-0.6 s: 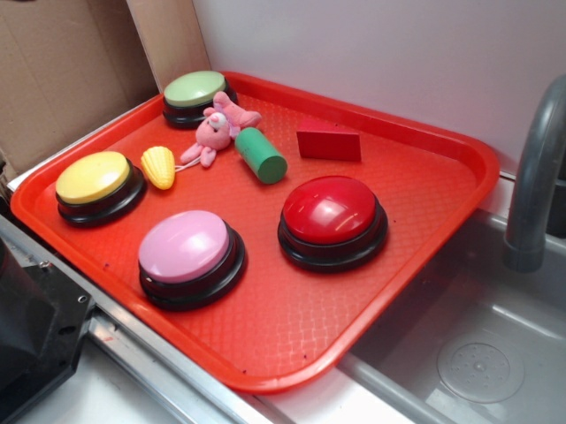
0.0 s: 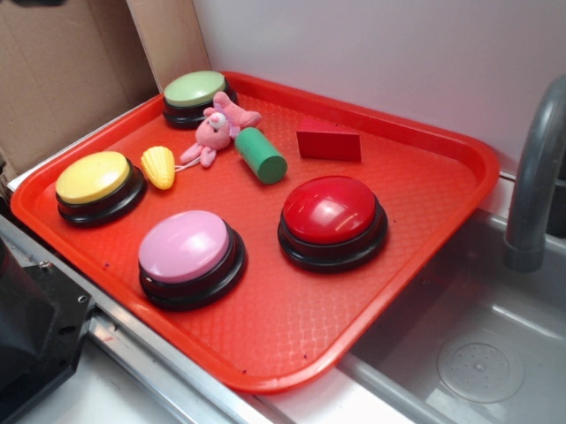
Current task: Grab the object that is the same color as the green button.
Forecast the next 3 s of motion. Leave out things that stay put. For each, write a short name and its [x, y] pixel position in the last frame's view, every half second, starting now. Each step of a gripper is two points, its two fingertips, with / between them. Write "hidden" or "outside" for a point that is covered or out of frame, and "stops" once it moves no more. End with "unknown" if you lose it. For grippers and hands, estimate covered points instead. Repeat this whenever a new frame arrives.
green cylinder: [261, 155] [261, 155] [261, 155] [261, 155] [252, 146] [222, 112] [188, 57]
red wedge block: [327, 140] [327, 140] [327, 140] [327, 140] [322, 144] [312, 154] [312, 154]
robot's right gripper: [5, 5]/[56, 8] [109, 48]/[185, 37] [212, 134]/[281, 130] [233, 170]/[296, 165] [235, 180]/[290, 171] [216, 137]/[263, 137] [152, 32]/[192, 35]

